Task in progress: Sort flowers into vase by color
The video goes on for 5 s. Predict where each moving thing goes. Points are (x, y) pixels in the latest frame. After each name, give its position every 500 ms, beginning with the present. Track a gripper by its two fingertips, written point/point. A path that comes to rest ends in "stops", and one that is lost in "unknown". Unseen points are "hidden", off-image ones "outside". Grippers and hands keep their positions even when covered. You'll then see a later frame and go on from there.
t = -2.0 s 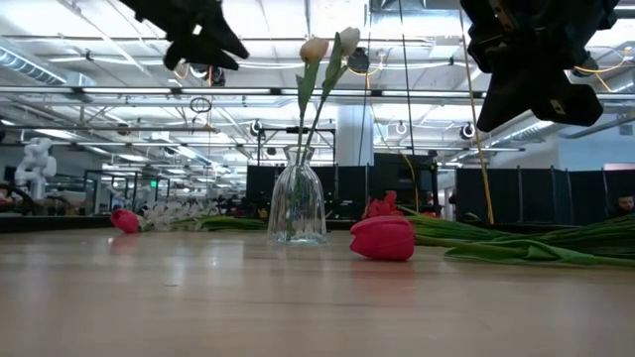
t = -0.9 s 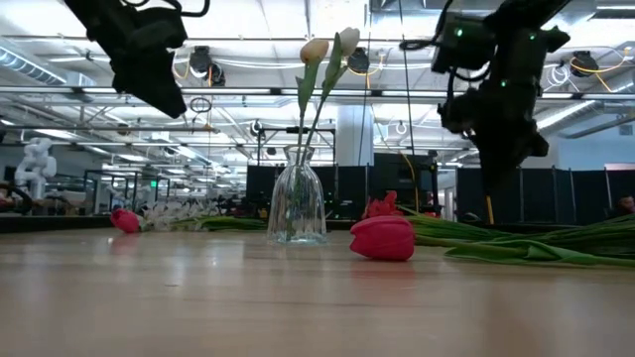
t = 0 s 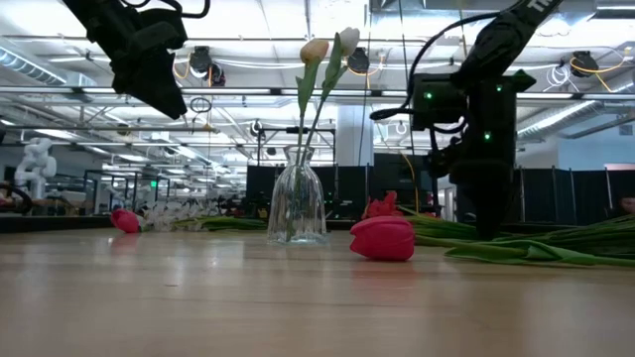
red flower bunch with grassy leaves: (458, 224) (449, 169) hidden hidden hidden hidden hidden hidden hidden hidden hidden
robot's left gripper: (179, 117)/(185, 112) (177, 117)/(184, 110) (177, 117)/(183, 109) (177, 117)/(183, 109) (177, 117)/(183, 109) (177, 118)/(183, 111) (178, 132)/(184, 125) stops
robot's right gripper: (486, 248)/(490, 244) (477, 188)/(477, 188) (478, 16)/(478, 16) outside outside outside outside outside outside outside outside

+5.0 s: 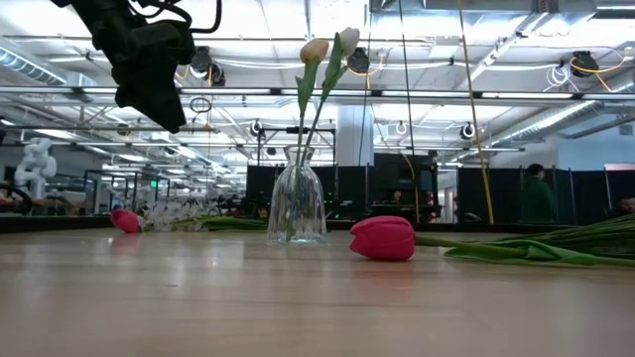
red flower bunch with grassy leaves: hidden hidden hidden (437, 58) (442, 101) (451, 173) (478, 194) (477, 207) (476, 220) stops
red flower bunch with grassy leaves: hidden (417, 216) (401, 221) (385, 225) (382, 226) (392, 224) stops
blue textured glass vase: hidden (607, 229) (613, 230) (619, 230) stops
robot's left gripper: (177, 131)/(183, 123) (177, 131)/(182, 123) (189, 124)/(195, 114) (185, 116)/(188, 105) (174, 107)/(171, 93) (169, 103)/(164, 88) (173, 101)/(169, 87) (174, 98)/(173, 82) (169, 118)/(164, 100) (159, 153)/(150, 134) (160, 152)/(149, 134)
robot's right gripper: outside outside outside (484, 52)/(484, 52) (478, 117)/(478, 117) (500, 185)/(500, 185) (526, 195)/(528, 196) (526, 156)/(539, 172) (490, 45)/(494, 67) outside (564, 22)/(541, 82)

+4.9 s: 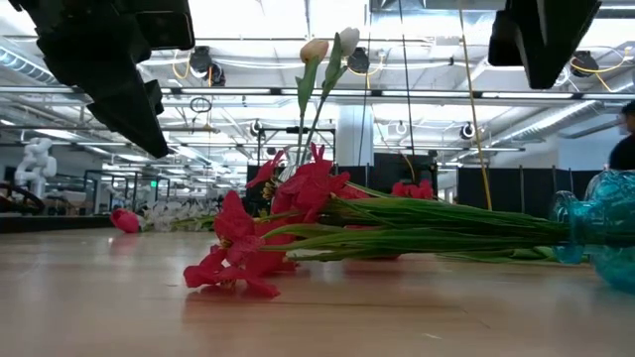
red flower bunch with grassy leaves: (392, 225) (392, 225) (382, 225) (332, 223) (295, 205) (308, 117) (320, 29) (344, 34) (372, 48) (381, 50) (395, 54)
blue textured glass vase: (618, 231) (618, 231) (614, 230) (593, 226) (562, 211) (495, 158) (427, 105) (382, 136) (383, 155) (386, 146) (399, 138)
robot's left gripper: (160, 152)/(149, 134) (162, 150)/(149, 133) (167, 147)/(154, 129) (170, 143)/(157, 124) (142, 116)/(125, 92) (161, 39)/(151, 11) outside outside outside outside outside
robot's right gripper: (560, 48)/(545, 86) outside/(558, 81) outside outside (524, 242)/(513, 240) (402, 171)/(425, 182) (346, 71)/(381, 91) (314, 97)/(361, 119) (332, 119)/(381, 137) (323, 163)/(380, 164) (341, 147)/(396, 153)

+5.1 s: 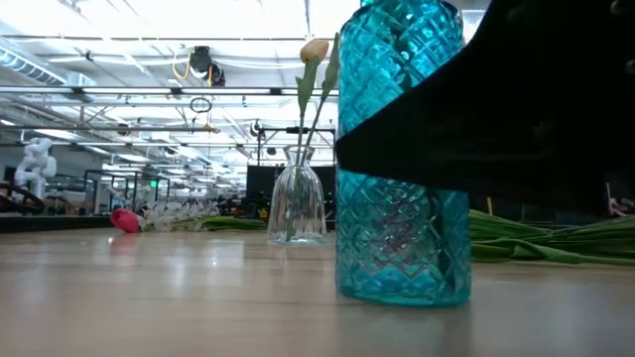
red flower bunch with grassy leaves: (476, 220) (476, 220) (476, 220) (476, 220) (476, 220) (476, 220) (476, 220) (476, 220) (476, 220) (472, 212) (468, 206)
robot's left gripper: outside outside outside outside (132, 29)/(116, 14) (113, 82)/(82, 63) (139, 93)/(124, 72) (158, 78)/(147, 54) (160, 78)/(149, 54) (163, 79)/(153, 56) (150, 92)/(137, 73)
robot's right gripper: (342, 154)/(396, 157) (330, 199)/(388, 183) (356, 59)/(403, 87) outside outside (579, 30)/(621, 69) (515, 111)/(524, 117) (545, 227)/(545, 224) (541, 263)/(542, 254) (533, 261)/(534, 260) (470, 177)/(470, 177)

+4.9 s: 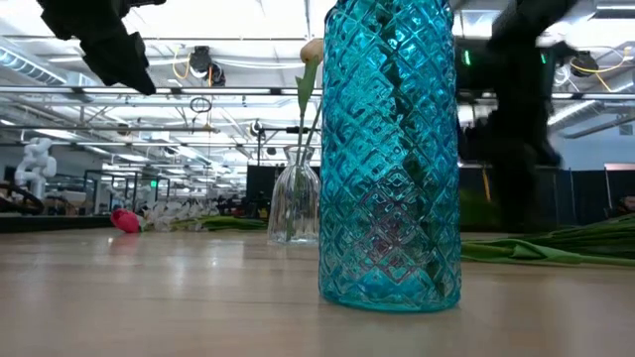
red flower bunch with grassy leaves: (468, 206) hidden hidden hidden hidden hidden (365, 24) (333, 31) (327, 34) stops
red flower bunch with grassy leaves: (393, 60) (393, 60) (393, 60) (393, 60) (392, 60) (390, 60) (370, 60) (342, 60) stops
blue textured glass vase: (390, 137) (390, 137) (390, 137) (390, 137) (389, 137) (387, 137) (369, 137) (343, 136) (338, 135) stops
robot's left gripper: (151, 90)/(140, 70) (148, 94)/(134, 78) (139, 106)/(123, 93) (134, 107)/(117, 93) (131, 107)/(112, 92) (131, 107)/(112, 92) (131, 107)/(112, 92) (128, 107)/(109, 91) (128, 106)/(109, 91) (128, 106)/(109, 91) (128, 110)/(117, 92)
robot's right gripper: (510, 226)/(510, 226) (447, 7)/(447, 7) outside outside outside outside outside outside outside outside (582, 52)/(586, 64)

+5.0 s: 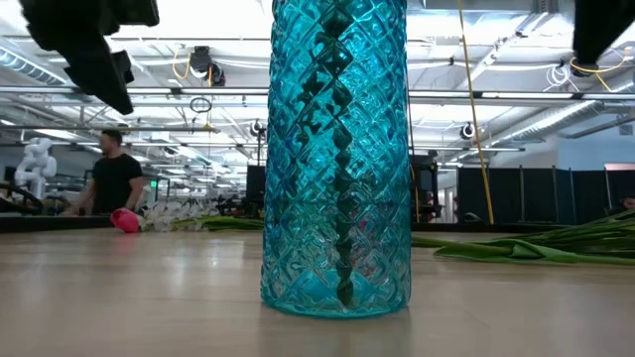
pink tulip: (127, 220) (127, 220) (127, 220) (127, 220) (127, 220) (127, 220) (127, 220) (127, 220) (130, 215) (145, 191) (204, 82)
robot's left gripper: (128, 110)/(117, 92) (164, 123)/(169, 109) (183, 135)/(200, 125) (186, 147)/(199, 140) (161, 167)/(165, 166) (157, 187)/(149, 189) (155, 185)/(137, 188) (147, 217)/(128, 217) (127, 231)/(122, 231) (124, 199)/(123, 199) (237, 43)/(237, 43)
robot's right gripper: (582, 52)/(586, 64) (545, 118)/(545, 124) (487, 135)/(490, 142) (480, 133)/(483, 139) (469, 131)/(473, 137) (462, 133)/(467, 138) stops

